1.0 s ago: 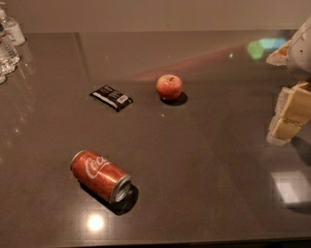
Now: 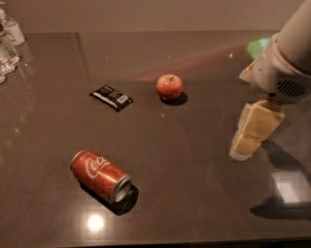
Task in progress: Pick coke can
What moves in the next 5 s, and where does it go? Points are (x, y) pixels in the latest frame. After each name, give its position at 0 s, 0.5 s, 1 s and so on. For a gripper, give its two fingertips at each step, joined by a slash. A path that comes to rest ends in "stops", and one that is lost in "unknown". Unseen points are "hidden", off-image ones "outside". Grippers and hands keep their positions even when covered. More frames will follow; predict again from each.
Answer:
red coke can: (101, 176) (101, 176) (101, 176) (101, 176) (101, 176) (101, 176) (101, 176) (101, 175) (103, 172) (102, 160) (104, 136)
robot gripper: (238, 156)/(241, 77) (203, 164)/(215, 85) (169, 171)/(189, 94) (136, 181)/(162, 104) (104, 193)/(140, 115) (81, 204)/(129, 126) (80, 203)/(121, 140) (88, 197)/(114, 156) (93, 192)/(112, 160) (94, 180)/(111, 147) (96, 155)/(112, 122)

